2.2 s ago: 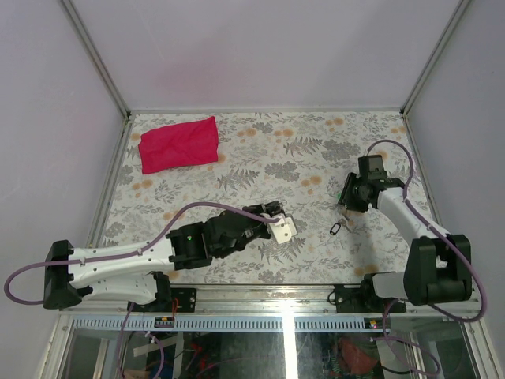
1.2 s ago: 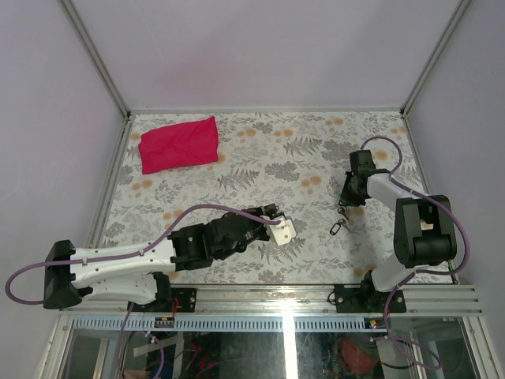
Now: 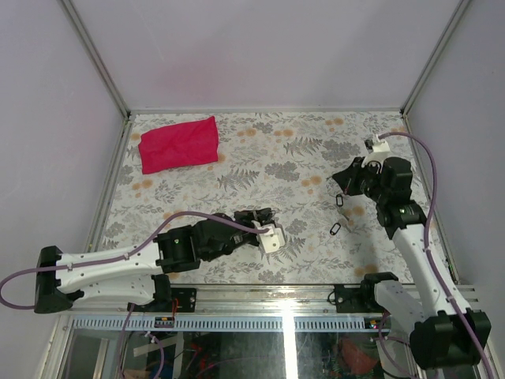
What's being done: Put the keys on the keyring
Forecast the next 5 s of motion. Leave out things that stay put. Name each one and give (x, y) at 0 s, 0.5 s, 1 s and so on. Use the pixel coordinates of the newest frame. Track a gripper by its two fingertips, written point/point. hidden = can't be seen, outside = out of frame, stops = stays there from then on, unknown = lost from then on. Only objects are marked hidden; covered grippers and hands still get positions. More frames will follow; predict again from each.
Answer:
key with green tag: (331, 180) (307, 188) (283, 203) (276, 217) (275, 227) (275, 232) (275, 234) (275, 236) (276, 238) (276, 240) (275, 247)
keyring with colourful tagged keys: (272, 216) (272, 219) (272, 226) (272, 229) (272, 232) (271, 233) (271, 235) (270, 236) (270, 237) (270, 238) (269, 243)
robot's left gripper: (271, 211)/(272, 213) (272, 214)/(273, 216) (272, 223)/(273, 226) (273, 226)/(273, 229) (273, 229)/(273, 231) (273, 230)/(273, 233) (273, 232)/(273, 234) (273, 233)/(273, 236) (272, 234)/(272, 237) (272, 235)/(272, 238) (272, 241)/(271, 244)
robot's right gripper: (334, 176)/(334, 176) (310, 185)/(310, 185) (285, 200)/(285, 200) (278, 215)/(278, 215) (276, 225)/(276, 225) (276, 227)/(276, 227) (277, 230)/(277, 230) (277, 232)/(277, 232) (277, 235)/(277, 235) (277, 237)/(277, 237) (275, 245)/(275, 245)

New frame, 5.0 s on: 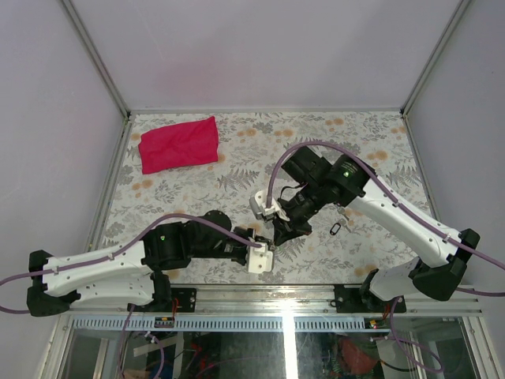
key with green tag: (275, 247) (274, 243) (274, 241) hidden hidden (267, 220) (267, 215) hidden hidden hidden hidden
keyring with colourful tagged keys: (269, 243) (270, 241) (268, 235) (265, 227) (265, 225) (266, 224) (266, 213) (268, 201) stops
robot's left gripper: (272, 242)/(271, 244) (271, 237)/(271, 240) (273, 231)/(273, 234) (267, 212)/(267, 215) (266, 212)/(267, 215) (267, 214)/(267, 217) (270, 189)/(271, 192) (279, 173)/(280, 175) (277, 170)/(279, 172) (277, 170)/(279, 172) (271, 165)/(282, 175)
robot's right gripper: (275, 245)/(275, 245) (278, 245)/(278, 245) (281, 239)/(281, 239) (287, 239)/(288, 221) (280, 228)/(285, 214) (272, 224)/(276, 212) (281, 220)/(287, 207) (259, 214)/(265, 199) (256, 201)/(263, 189) (255, 194)/(255, 194) (256, 200)/(256, 200)

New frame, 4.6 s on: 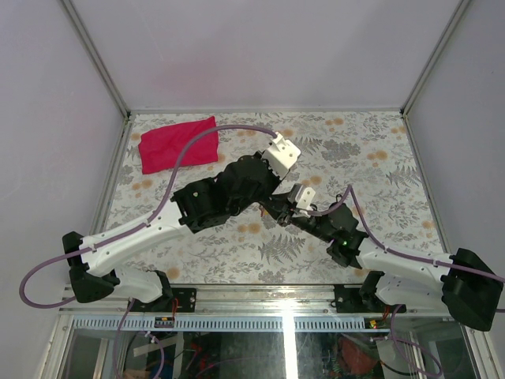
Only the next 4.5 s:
key with green tag: hidden hidden hidden hidden (342, 186) (356, 175) (362, 170) (362, 170) (362, 170) hidden
keyring with colourful tagged keys: (267, 202) (271, 198) (284, 194) (311, 188) (338, 181) (349, 171) (353, 167) (353, 167) (353, 167) hidden
robot's left gripper: (275, 168)/(280, 173) (269, 164)/(281, 174) (223, 144)/(237, 150) (212, 158)/(238, 164) (204, 165)/(232, 163) (198, 164)/(225, 162) (195, 164)/(223, 161) (188, 161)/(217, 157) (182, 158)/(211, 154) (179, 158)/(208, 154)
robot's right gripper: (255, 195)/(255, 195) (256, 201)/(257, 201) (270, 196)/(271, 195) (303, 176)/(303, 176) (332, 164)/(332, 164) (346, 151)/(348, 152) (343, 146)/(356, 151) (338, 131)/(359, 140) (340, 137)/(362, 143) (318, 159)/(345, 153)

